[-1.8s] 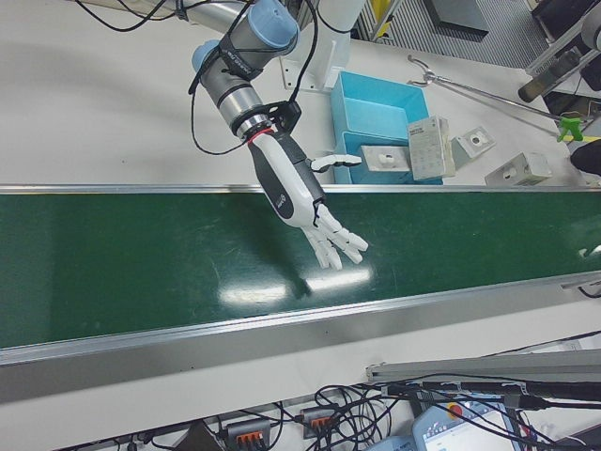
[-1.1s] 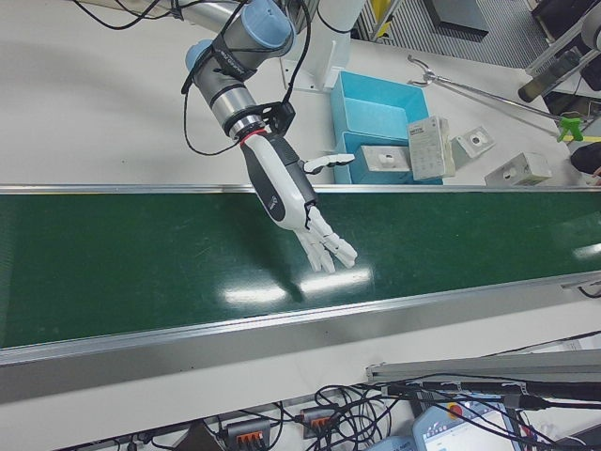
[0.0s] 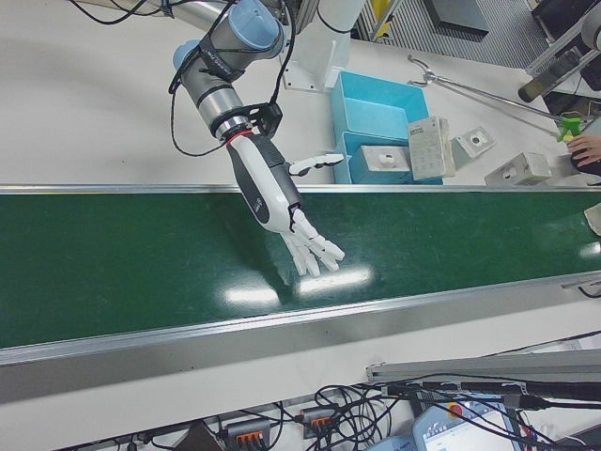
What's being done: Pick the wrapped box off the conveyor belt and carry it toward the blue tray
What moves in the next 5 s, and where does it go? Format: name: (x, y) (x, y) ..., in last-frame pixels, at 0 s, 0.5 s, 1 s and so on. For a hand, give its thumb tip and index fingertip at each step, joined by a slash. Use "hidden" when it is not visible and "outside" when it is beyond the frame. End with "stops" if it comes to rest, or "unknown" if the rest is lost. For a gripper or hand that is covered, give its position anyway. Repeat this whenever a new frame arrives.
plastic-wrapped white box: (599, 217) (598, 215) (595, 214) (592, 213) (586, 212) (581, 211) (575, 210) (568, 210) (560, 210) (552, 210) (542, 210)
white printed box: (518, 173) (518, 173) (555, 156) (593, 138) hidden hidden hidden hidden hidden hidden hidden
white five-fingered robot hand: (343, 158)/(344, 256) (344, 162)/(346, 255) (344, 164)/(348, 256) (345, 165)/(350, 256) (348, 166)/(355, 256) (350, 166)/(360, 255) stops
human hand: (571, 140)/(567, 146) (559, 173)/(545, 148) (568, 160)/(565, 130) (579, 140)/(591, 112) outside outside outside outside (584, 154)/(599, 137) stops

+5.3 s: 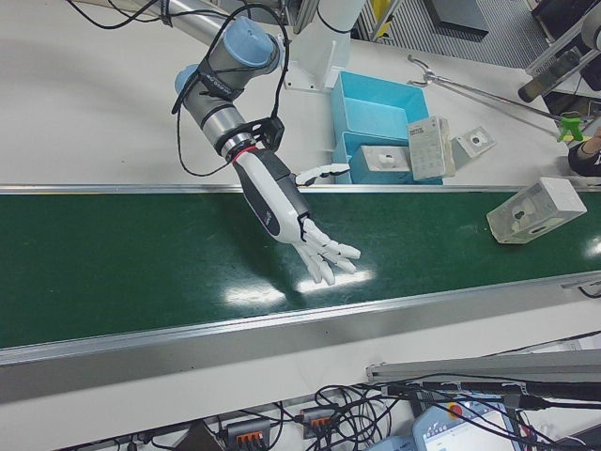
plastic-wrapped white box: (536, 210) (526, 210) (515, 211) (504, 211) (492, 212) (479, 212) (466, 212) (453, 213) (439, 213) (425, 213) (409, 213)

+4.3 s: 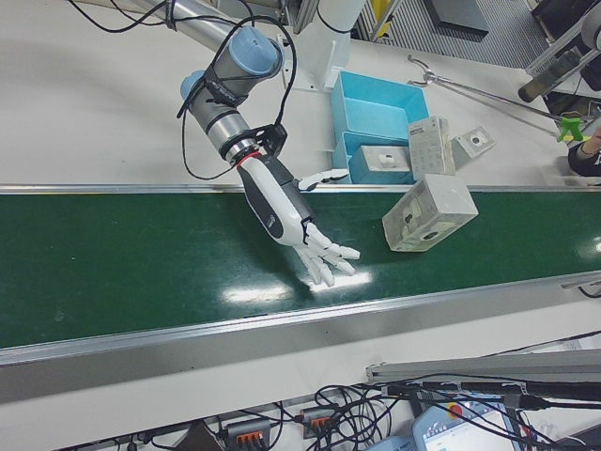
plastic-wrapped white box: (430, 213) (414, 213) (398, 213) (382, 213) (368, 213) (372, 204) (382, 192) (398, 175) (443, 132) (459, 123) (473, 117)
white five-fingered robot hand: (347, 172)/(360, 256) (345, 169)/(357, 258) (343, 167)/(355, 261) (342, 164)/(352, 264) (347, 175)/(355, 260) (351, 174)/(368, 245) (355, 170)/(384, 226) (366, 161)/(405, 202) (417, 130)/(453, 154) (434, 121)/(475, 147) (449, 114)/(493, 143)

